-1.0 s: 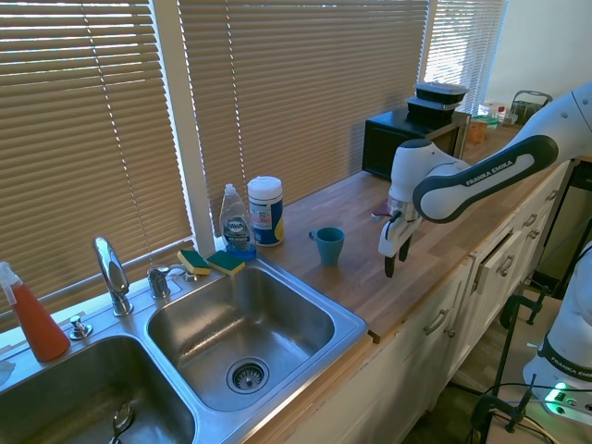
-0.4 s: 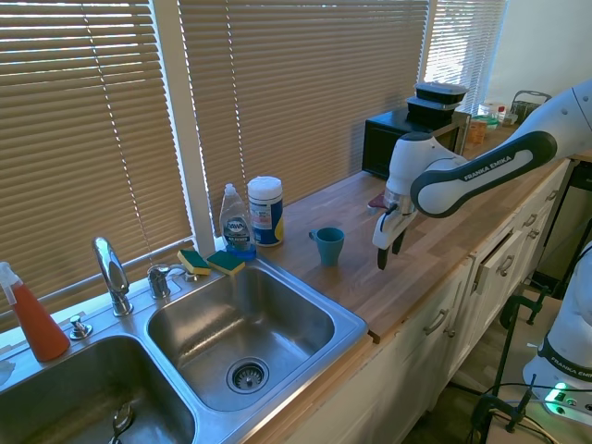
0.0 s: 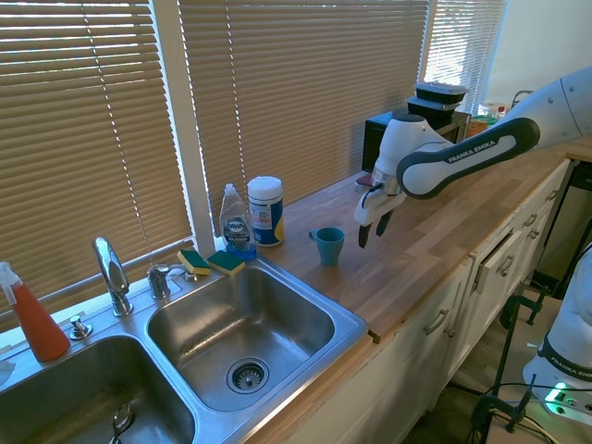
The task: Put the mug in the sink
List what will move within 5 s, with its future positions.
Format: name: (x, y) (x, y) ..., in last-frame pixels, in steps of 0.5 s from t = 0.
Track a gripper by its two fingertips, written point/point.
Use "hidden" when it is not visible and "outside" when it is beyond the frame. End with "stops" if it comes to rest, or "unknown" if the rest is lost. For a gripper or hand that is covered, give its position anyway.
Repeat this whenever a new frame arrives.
teal mug: (328, 245) (328, 245) (328, 245) (328, 245) (328, 245) (328, 245) (327, 243) (323, 241) (296, 262) (257, 294) (232, 323)
gripper: (379, 234)/(363, 246) (357, 226)/(338, 233) (347, 227)/(326, 233) (348, 239)/(327, 245) (347, 244)/(326, 251) (343, 247)/(331, 251) (339, 247)/(335, 249) (332, 242)/(332, 242) (310, 256)/(310, 257) (261, 292)/(261, 292) (242, 323)/(242, 323)

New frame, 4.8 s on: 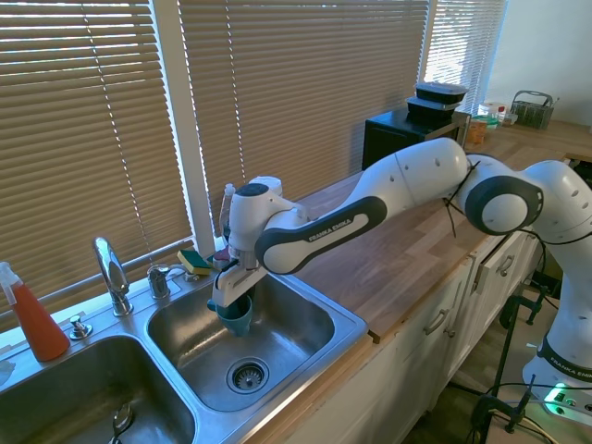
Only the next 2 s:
teal mug: (234, 314) (228, 336) (223, 355) stops
gripper: (245, 312)/(245, 312) (237, 340)/(237, 340) (233, 352)/(233, 352) (233, 349)/(230, 351) (235, 340)/(223, 348)

